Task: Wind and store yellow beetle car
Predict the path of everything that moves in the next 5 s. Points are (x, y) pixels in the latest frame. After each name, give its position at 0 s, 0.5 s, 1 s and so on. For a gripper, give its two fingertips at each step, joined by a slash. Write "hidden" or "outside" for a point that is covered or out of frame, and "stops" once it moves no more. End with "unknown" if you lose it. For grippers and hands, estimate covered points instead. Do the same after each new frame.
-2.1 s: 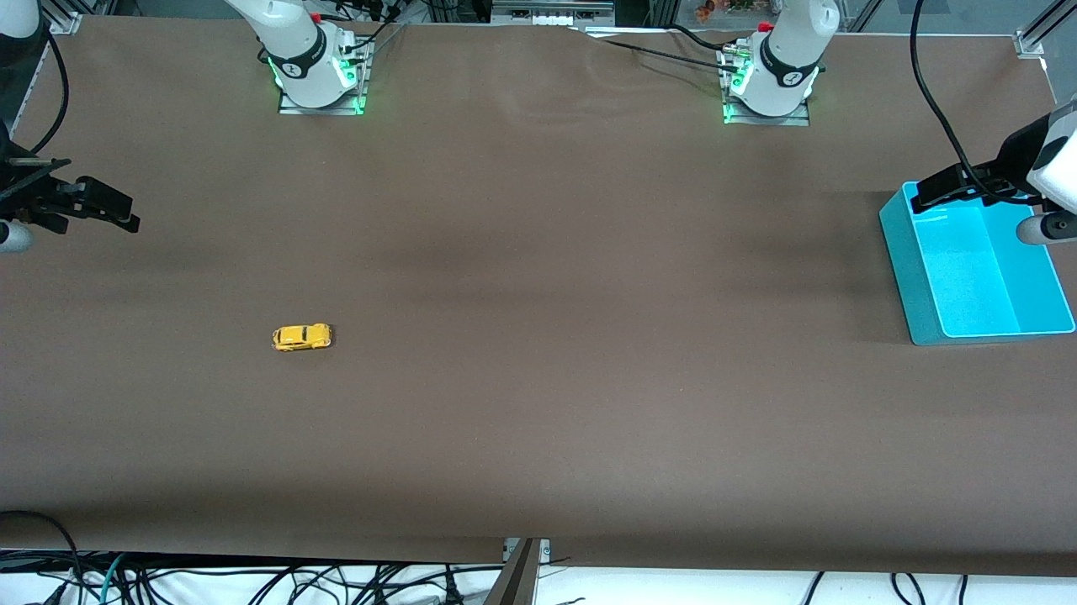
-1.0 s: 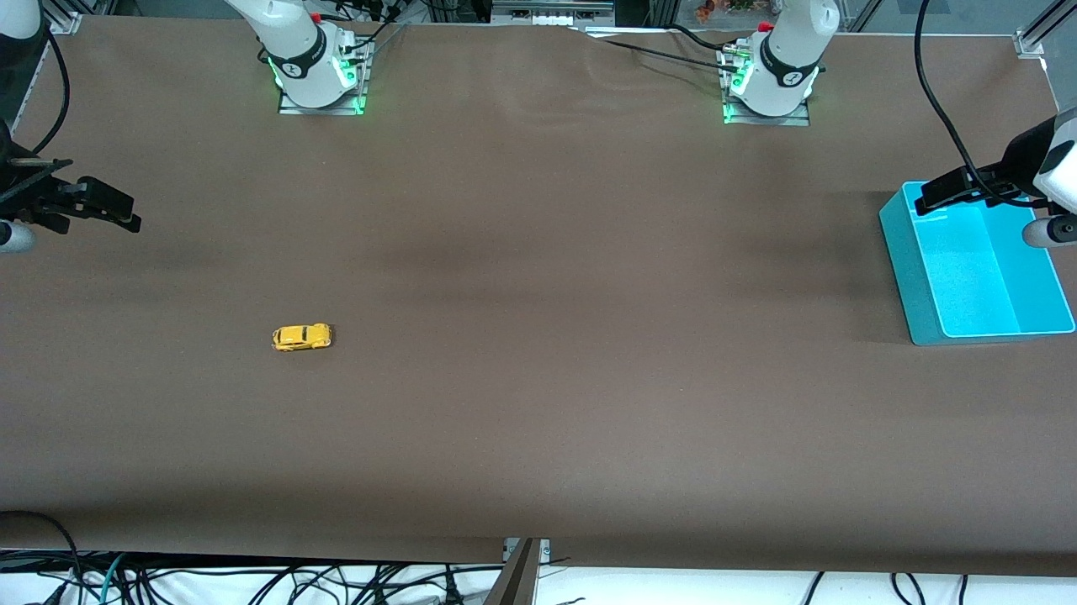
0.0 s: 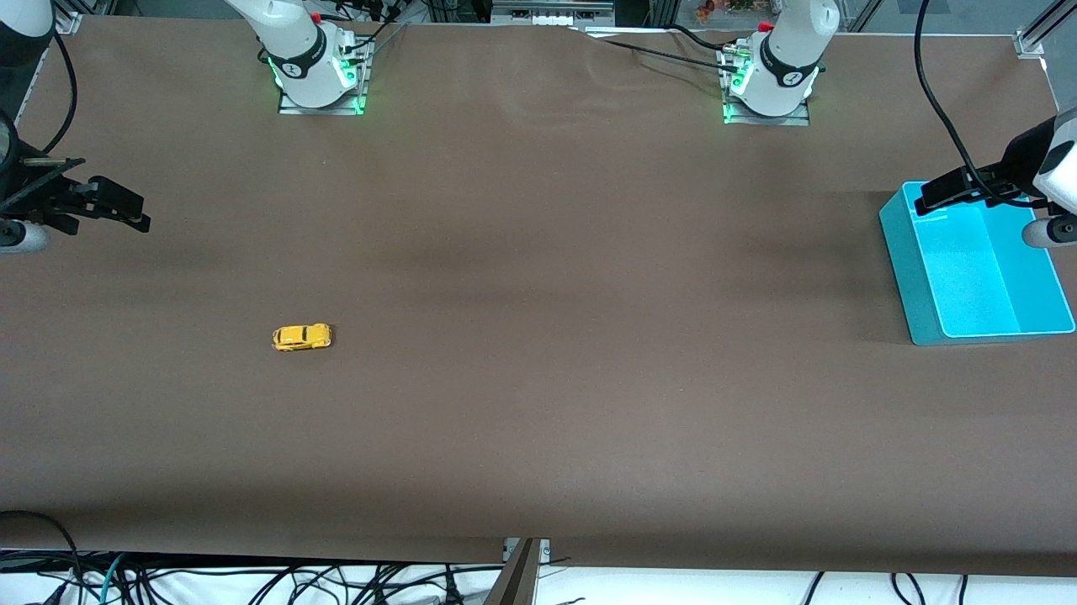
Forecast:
yellow beetle toy car: (303, 338) (303, 338) (303, 338) (303, 338) (303, 338) (303, 338) (303, 338) (303, 338) (324, 330) (322, 325) (280, 326)
robot's right gripper: (79, 228)/(144, 226) (136, 239)/(200, 230) (194, 259)/(250, 242) (231, 309)/(268, 272) (257, 355)/(275, 310) (278, 361)/(287, 317) (288, 358)/(293, 317) (294, 346)/(296, 326) (323, 334)/(326, 315) (321, 333)/(324, 313) (264, 333)/(267, 314)

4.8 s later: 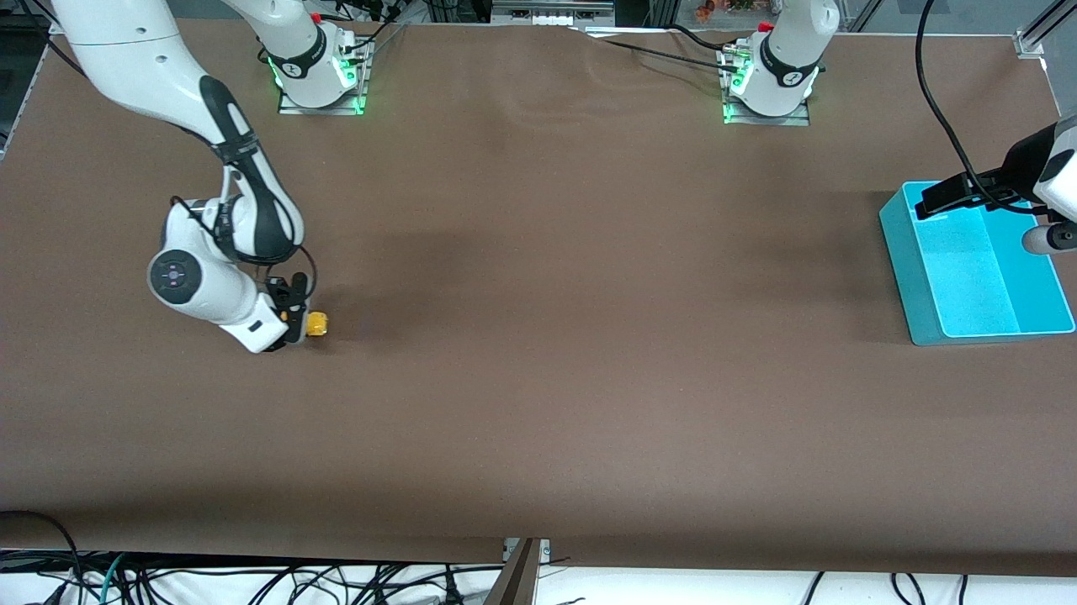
yellow beetle toy car: (298, 326) (245, 326) (224, 326) (311, 318) (529, 302) (765, 283) (852, 274) stops
robot's left gripper: (921, 211)/(983, 203) (919, 212)/(982, 204) (919, 212)/(982, 204) (919, 212)/(982, 204) (919, 213)/(981, 204) (919, 213)/(982, 204) (923, 213)/(985, 205) (915, 219)/(975, 212) (908, 220)/(968, 214) (901, 252)/(956, 247) (902, 264)/(951, 272)
robot's right gripper: (289, 333)/(291, 314) (226, 334)/(229, 315) (214, 335)/(216, 316) (218, 351)/(223, 312) (210, 361)/(216, 319) (172, 373)/(188, 326) (146, 371)/(180, 325) (133, 339)/(181, 302) (141, 283)/(198, 258) (115, 246)/(178, 226) (51, 224)/(124, 208)

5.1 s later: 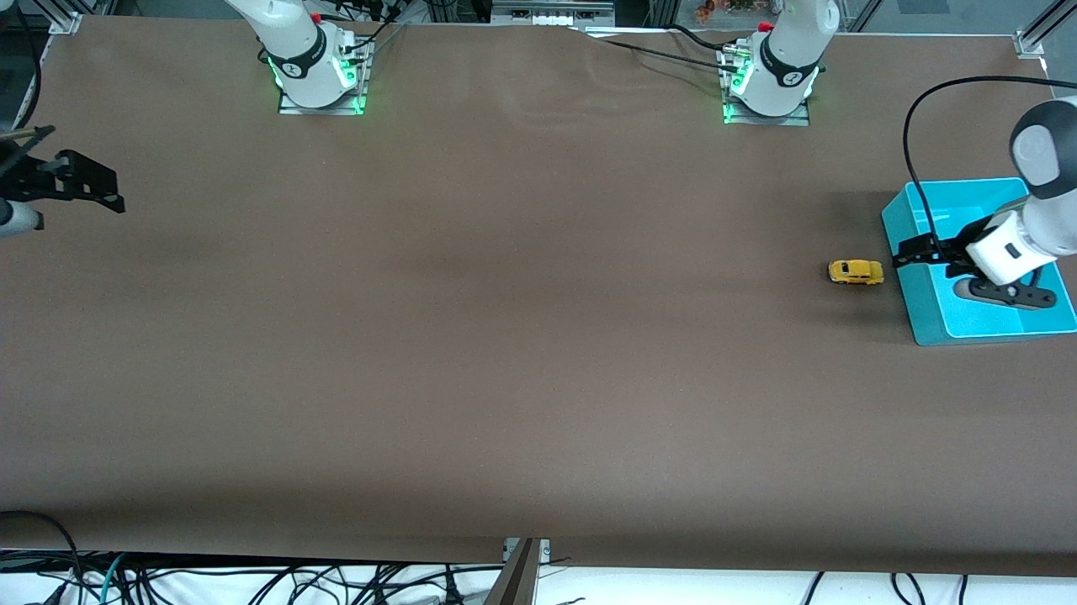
yellow beetle toy car: (855, 272) (855, 272) (855, 272) (855, 272) (855, 272) (856, 272) (869, 269) (890, 264) (948, 247) (959, 232) (953, 230)
robot's left gripper: (897, 262)/(946, 271) (868, 248)/(911, 267) (862, 250)/(892, 283) (862, 254)/(880, 292) (858, 252)/(873, 290) (854, 258)/(866, 287) (862, 264)/(870, 284) (875, 256)/(885, 278) (953, 236)/(963, 259) (979, 219)/(985, 242) (943, 218)/(947, 239)
robot's right gripper: (44, 222)/(118, 206) (37, 209)/(110, 203) (33, 199)/(106, 199) (40, 200)/(111, 201) stops

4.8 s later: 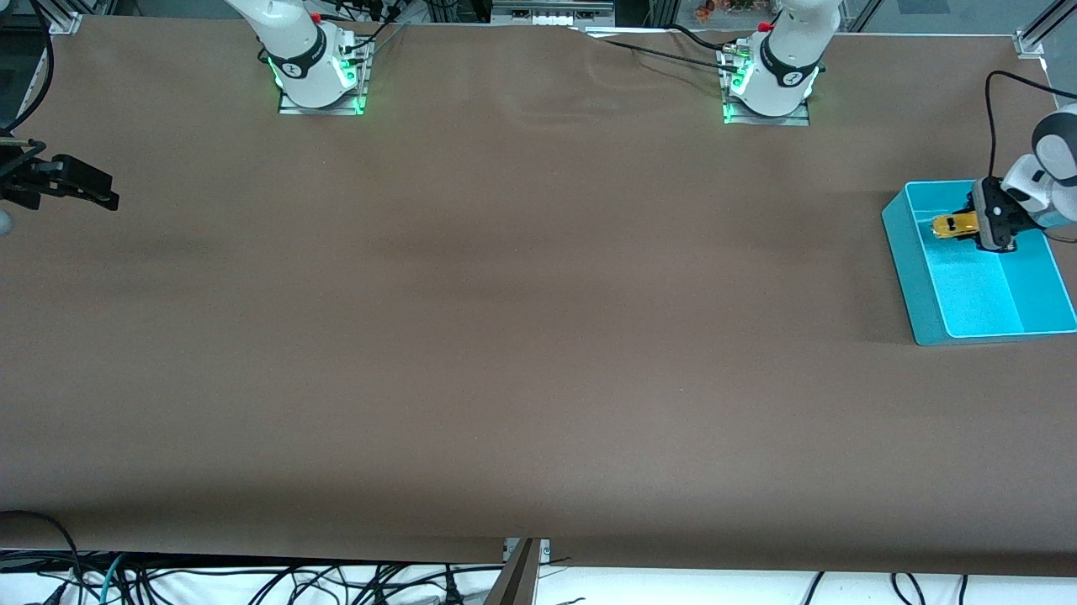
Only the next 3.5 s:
yellow beetle toy car: (959, 225) (947, 235) (941, 239) stops
robot's left gripper: (960, 216)/(965, 237) (938, 218)/(943, 247) (960, 210)/(969, 251) (996, 195)/(1020, 238) (992, 211)/(1035, 250) (926, 231)/(985, 249) (896, 228)/(959, 231) (905, 231)/(969, 232)

